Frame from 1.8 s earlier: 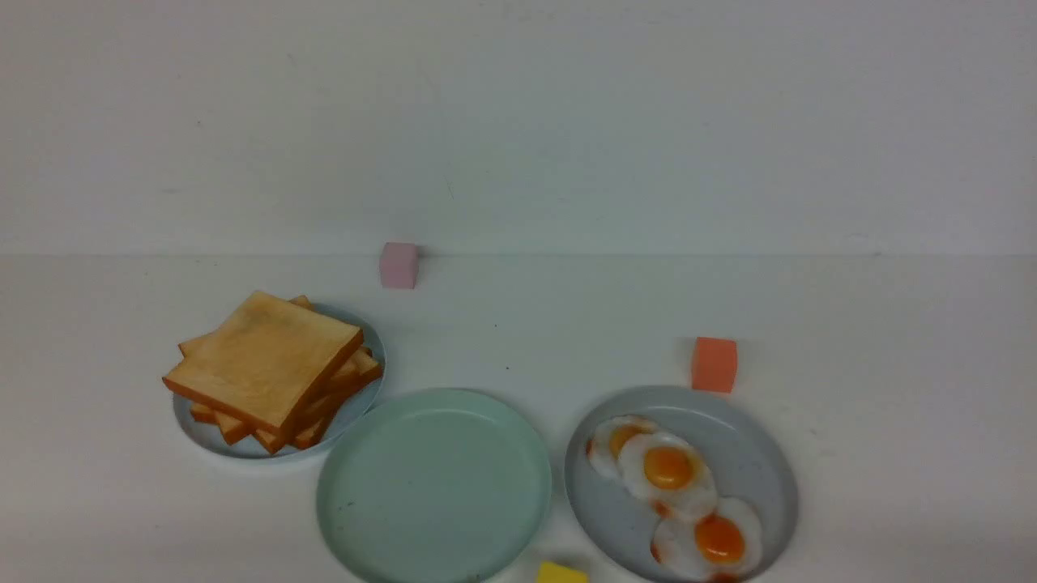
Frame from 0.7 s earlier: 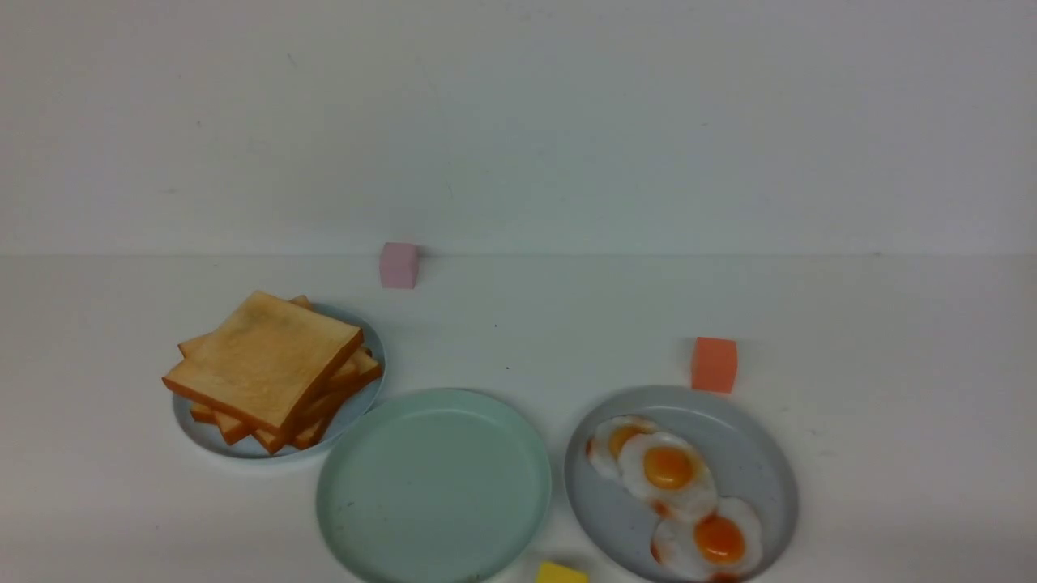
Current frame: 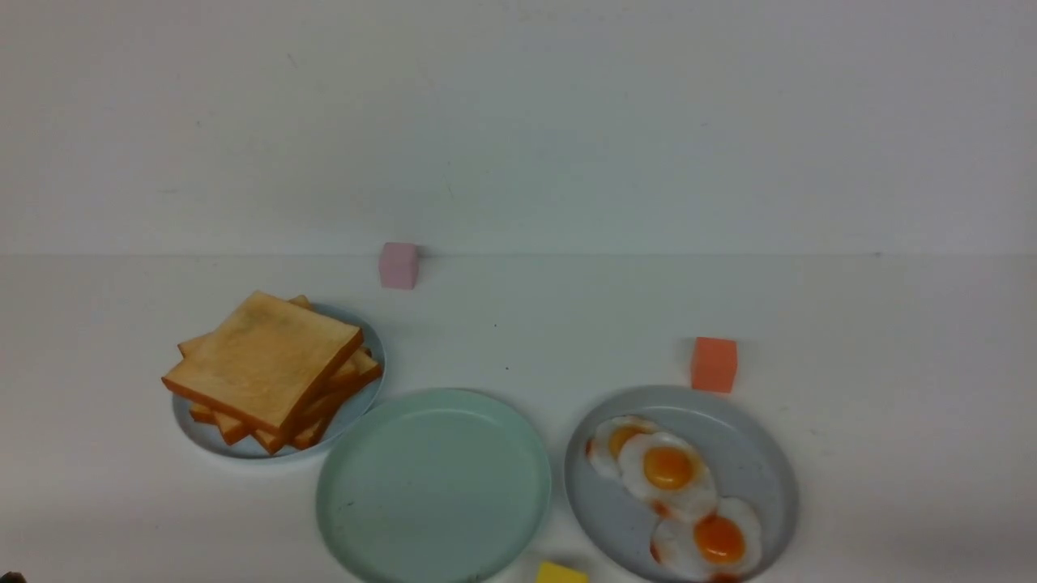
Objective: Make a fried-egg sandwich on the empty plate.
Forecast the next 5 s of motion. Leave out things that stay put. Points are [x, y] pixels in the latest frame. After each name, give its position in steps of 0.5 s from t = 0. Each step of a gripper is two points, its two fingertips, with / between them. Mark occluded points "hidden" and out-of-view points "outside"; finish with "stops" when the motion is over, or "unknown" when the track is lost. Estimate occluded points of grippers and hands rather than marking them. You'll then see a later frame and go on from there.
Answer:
slice of toast: [262, 361] [262, 361] [262, 361] [262, 361] [262, 361] [262, 361] [262, 354] [270, 325] [333, 341] [423, 445] [430, 474]
robot's left gripper: outside outside/[6, 574] outside [76, 285]/[112, 264] [123, 349]/[154, 327] [149, 371]/[195, 335] [174, 382]/[210, 351] [144, 345]/[153, 336] [292, 375]/[301, 364] [351, 458]/[361, 448] [335, 473]/[385, 430]
robot's right gripper: outside outside outside outside [916, 463]/[953, 466] [914, 473]/[952, 475] [916, 482]/[955, 484] [918, 488]/[957, 490] [923, 487]/[961, 488] [922, 479]/[960, 480] [922, 474]/[974, 475]

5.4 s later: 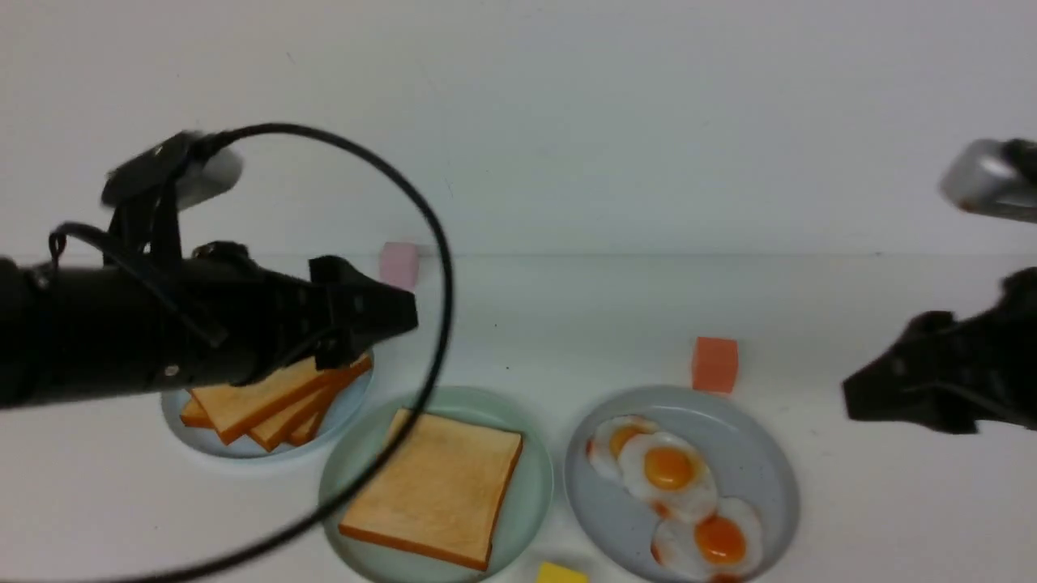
fried egg: [668, 475] [668, 475] [668, 475] [668, 475] [669, 474] [656, 453] [522, 429] [446, 468] [441, 478] stops
robot's left gripper: [340, 323]/[408, 309] [288, 430]/[288, 430] [304, 510]/[304, 510] [301, 523]/[301, 523] [301, 524]/[301, 524] [291, 530]/[291, 530] [247, 519]/[248, 520] [241, 519]/[243, 521] [194, 514]/[198, 515] [150, 563]/[155, 561] [137, 424]/[142, 421]
robot's right gripper: [852, 399]/[912, 396] [720, 445]/[765, 437] [681, 445]/[718, 441] [689, 452]/[715, 453] [694, 459]/[697, 459] [697, 441]/[698, 441] [553, 405]/[555, 405] [465, 450]/[474, 447] [450, 413]/[485, 401] [515, 335]/[552, 317] [622, 330]/[668, 313]

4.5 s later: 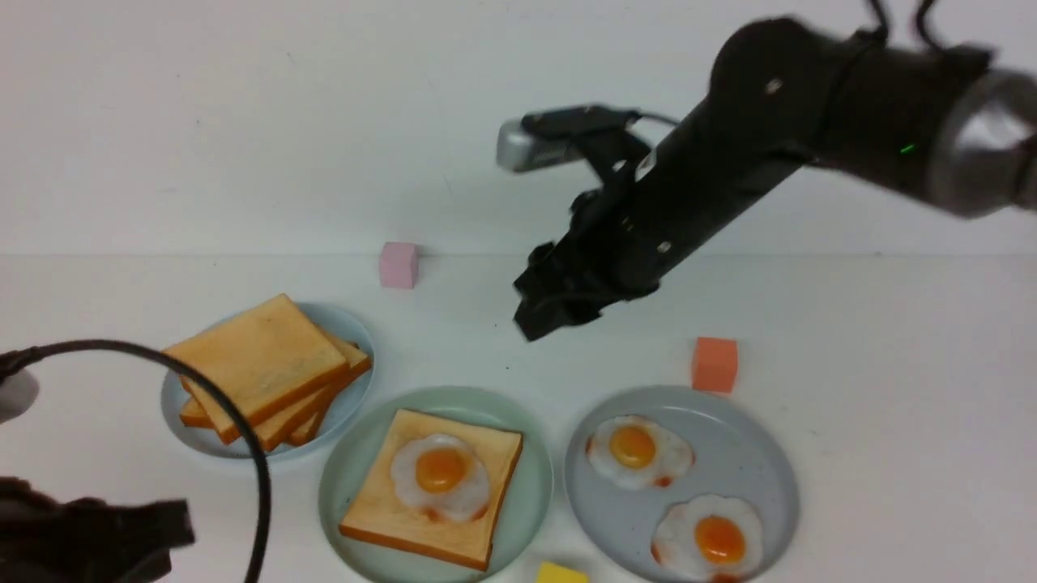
slice of toast: [256, 366] [256, 366] [256, 366] [256, 366] [261, 363] [325, 364] [398, 402] [418, 434] [419, 451] [420, 466] [420, 466]
robot's left gripper: [152, 560]/[157, 558] [137, 420]/[142, 418] [173, 414]/[211, 371] [191, 409]/[228, 361] [210, 380]/[218, 370] [239, 385]/[240, 385] [321, 382]/[321, 382] [364, 441]/[365, 441] [353, 449]/[376, 443] [275, 358]/[337, 337] [177, 480]/[181, 481]
robot's right gripper: [523, 328]/[560, 311] [622, 338]/[668, 321] [622, 394]/[663, 369] [624, 405]/[664, 381] [630, 419]/[670, 394] [628, 423]/[667, 399] [624, 423]/[660, 402] [621, 420]/[658, 399] [625, 418]/[654, 401] [712, 319]/[712, 319] [867, 345]/[867, 344]

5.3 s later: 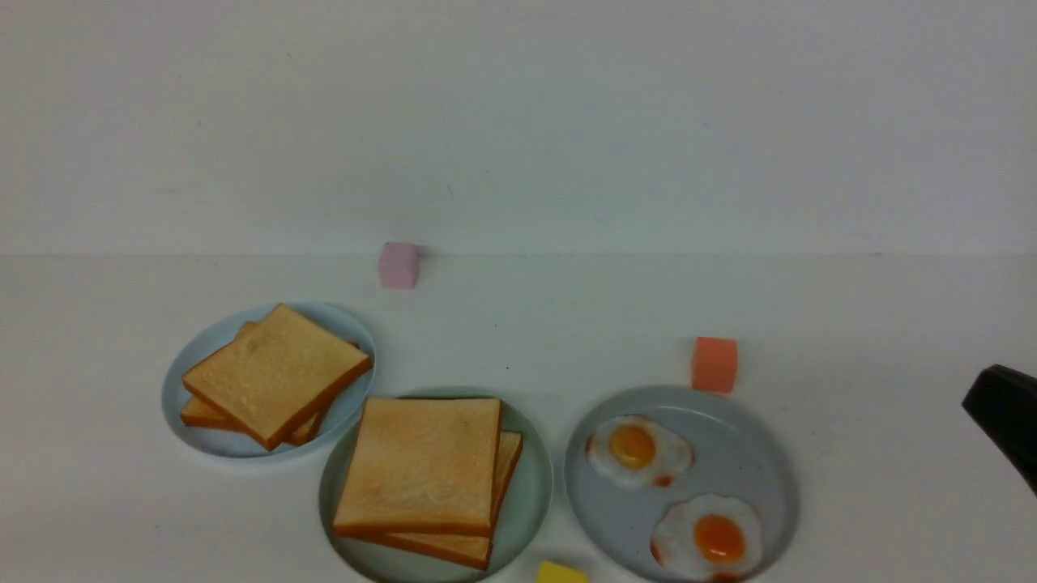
robot's right gripper: [970, 391]/[971, 391] [991, 393]/[993, 392] [991, 392]/[995, 391] [990, 393]/[996, 390] [989, 393]/[997, 389] [988, 394]/[999, 389] [987, 394]/[1000, 388] [985, 395]/[1001, 388] [984, 395]/[1002, 387] [983, 396]/[1003, 387] outside

